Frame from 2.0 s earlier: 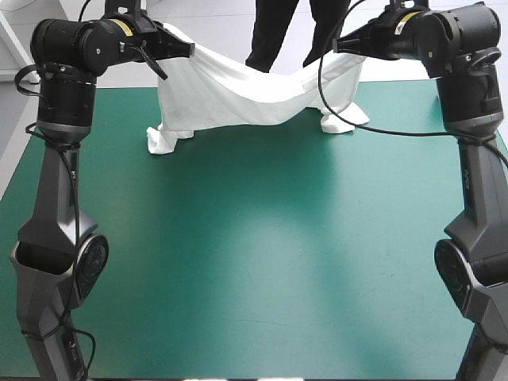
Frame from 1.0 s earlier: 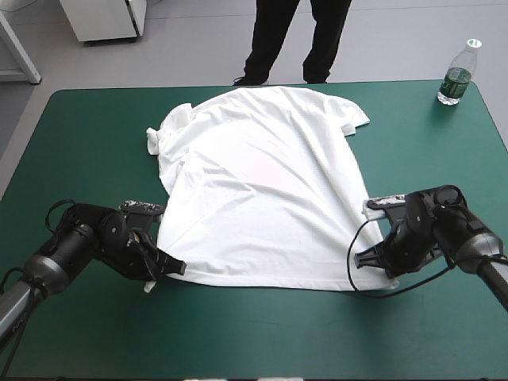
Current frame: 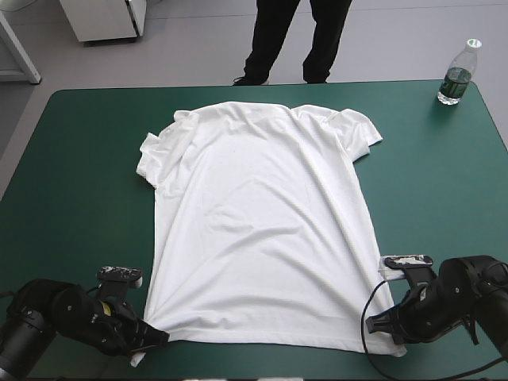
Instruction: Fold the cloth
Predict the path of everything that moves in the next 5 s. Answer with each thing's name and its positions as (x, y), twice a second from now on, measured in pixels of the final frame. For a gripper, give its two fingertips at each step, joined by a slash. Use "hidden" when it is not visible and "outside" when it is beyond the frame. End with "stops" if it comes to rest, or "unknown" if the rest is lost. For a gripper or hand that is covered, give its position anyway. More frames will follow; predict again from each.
white T-shirt: (264, 230) (264, 230) (264, 230) (264, 230) (264, 230) (264, 230) (264, 230) (264, 230) (264, 230) (263, 226) (262, 200)
left gripper: (145, 344)/(149, 345) (133, 320)/(155, 322) (133, 261)/(156, 262) (133, 200)/(158, 202) (146, 208)/(169, 208) (162, 206)/(168, 207) (163, 206)/(167, 207) (163, 206)/(167, 207) (163, 206)/(167, 207) (159, 188)/(164, 189) (142, 134)/(147, 134)
right gripper: (393, 342)/(398, 342) (377, 327)/(401, 328) (387, 271)/(412, 271) (398, 214)/(424, 213) (400, 209)/(425, 207) (396, 192)/(420, 194) (375, 188)/(398, 190) (355, 187)/(376, 188) (356, 190)/(367, 190) (358, 174)/(363, 174) (371, 125)/(376, 125)

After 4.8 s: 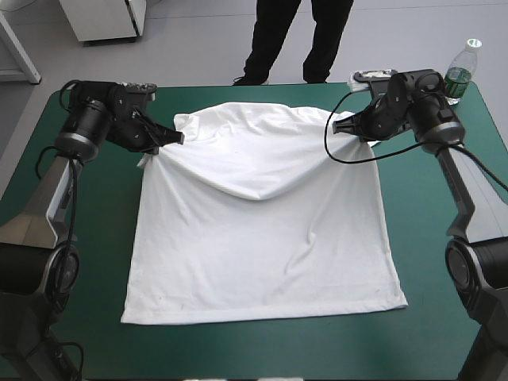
white T-shirt: (262, 218) (262, 162) (260, 135) (266, 119) (268, 150) (270, 182) (274, 214) (275, 230) stops
left gripper: (152, 153)/(156, 153) (121, 93)/(127, 93) (93, 69)/(99, 69) (128, 45)/(133, 45) (144, 139)/(149, 139) (156, 227)/(161, 228) (147, 276)/(152, 276) (136, 287)/(148, 288) (121, 263)/(144, 265) (113, 251)/(137, 254) (113, 259)/(137, 261)
right gripper: (361, 141)/(366, 141) (391, 93)/(396, 93) (421, 77)/(427, 78) (399, 54)/(405, 55) (388, 147)/(393, 148) (380, 235)/(385, 235) (392, 278)/(397, 278) (390, 282)/(404, 281) (388, 242)/(414, 240) (394, 228)/(420, 227) (401, 229)/(428, 228)

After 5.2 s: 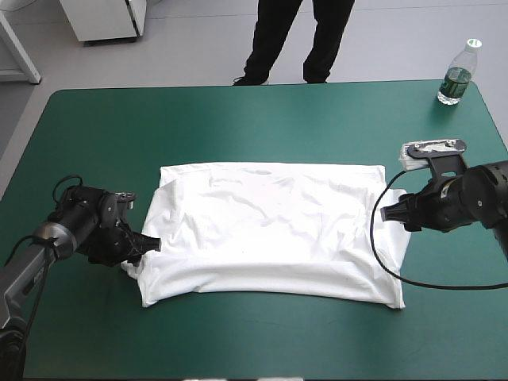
left gripper: (113, 264)/(136, 266) (116, 268)/(134, 269) (128, 267)/(133, 268) (152, 240)/(157, 241) (189, 247)/(194, 247) (190, 250)/(211, 253) (183, 239)/(206, 243) (183, 238)/(206, 242) (183, 236)/(207, 239) stops
right gripper: (406, 230)/(432, 229) (410, 230)/(436, 229) (412, 230)/(437, 229) (412, 230)/(437, 229) (413, 230)/(438, 229) (413, 230)/(438, 229) (415, 213)/(441, 217) (401, 212)/(424, 215) (401, 203)/(421, 205) (401, 209)/(417, 211) (402, 211)/(407, 210)

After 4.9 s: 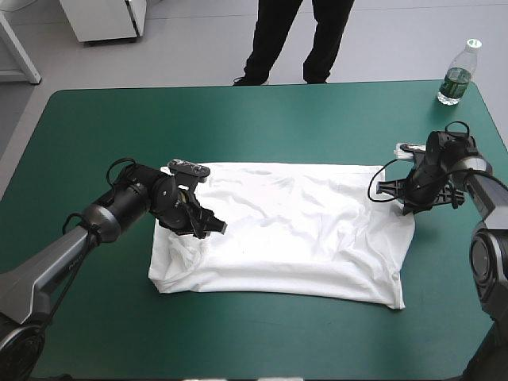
left gripper: (184, 234)/(208, 237) (186, 231)/(210, 234) (186, 231)/(210, 234) (186, 231)/(210, 234) (169, 236)/(192, 240) (150, 258)/(173, 261) (149, 282)/(171, 284) (161, 285)/(176, 288) (169, 286)/(174, 287) stops
right gripper: (403, 214)/(409, 213) (399, 203)/(403, 203) (337, 207)/(342, 207) (319, 216)/(335, 215) (337, 217)/(357, 215) (364, 236)/(386, 237) (387, 263)/(411, 265) (393, 269)/(418, 270) (394, 274)/(418, 275) (390, 293)/(413, 295) (384, 303)/(405, 306)

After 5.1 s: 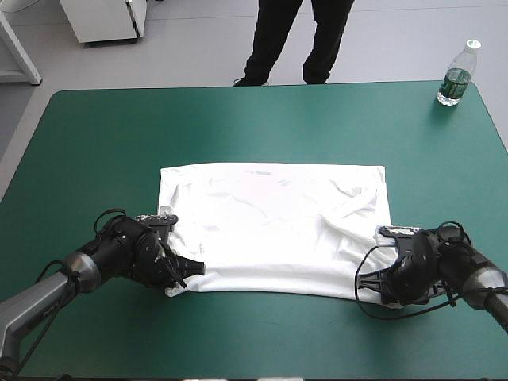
white T-shirt: (275, 230) (275, 230) (274, 217) (274, 195) (274, 183) stops
left gripper: (169, 286)/(174, 287) (169, 284)/(174, 285) (163, 253)/(168, 254) (168, 195)/(173, 196) (177, 162)/(182, 163) (182, 166)/(191, 168) (175, 168)/(194, 174) (219, 161)/(238, 168) (260, 187)/(265, 189) stops
right gripper: (383, 302)/(403, 305) (385, 301)/(391, 302) (389, 257)/(394, 258) (383, 203)/(388, 203) (375, 170)/(380, 170) (365, 168)/(375, 168) (362, 167)/(384, 167) (370, 163)/(392, 164) (395, 153)/(417, 158) (385, 165)/(406, 171) (370, 184)/(393, 193)

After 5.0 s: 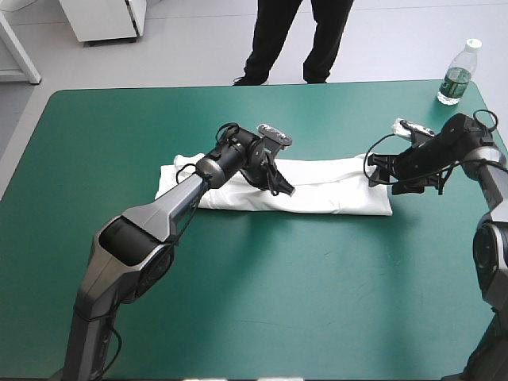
white T-shirt: (273, 185) (273, 185) (271, 182) (267, 176) (263, 170) (261, 166) (257, 165) (235, 169) (220, 174) (219, 176) (217, 179)
left gripper: (262, 188)/(267, 190) (262, 188)/(267, 190) (262, 188)/(267, 190) (262, 188)/(267, 190) (262, 188)/(267, 190) (251, 186)/(256, 189) (203, 205)/(207, 208) (153, 238)/(157, 241) (138, 251)/(143, 255) (143, 253)/(147, 258) (147, 255)/(151, 260)
right gripper: (370, 185)/(393, 194) (366, 193)/(381, 198) (357, 185)/(363, 186) (345, 163)/(350, 164) (333, 141)/(338, 143) (326, 127)/(331, 129) (319, 126)/(324, 129) (255, 138)/(260, 140) (211, 149)/(219, 151) (204, 156)/(216, 156) (196, 163)/(214, 162)

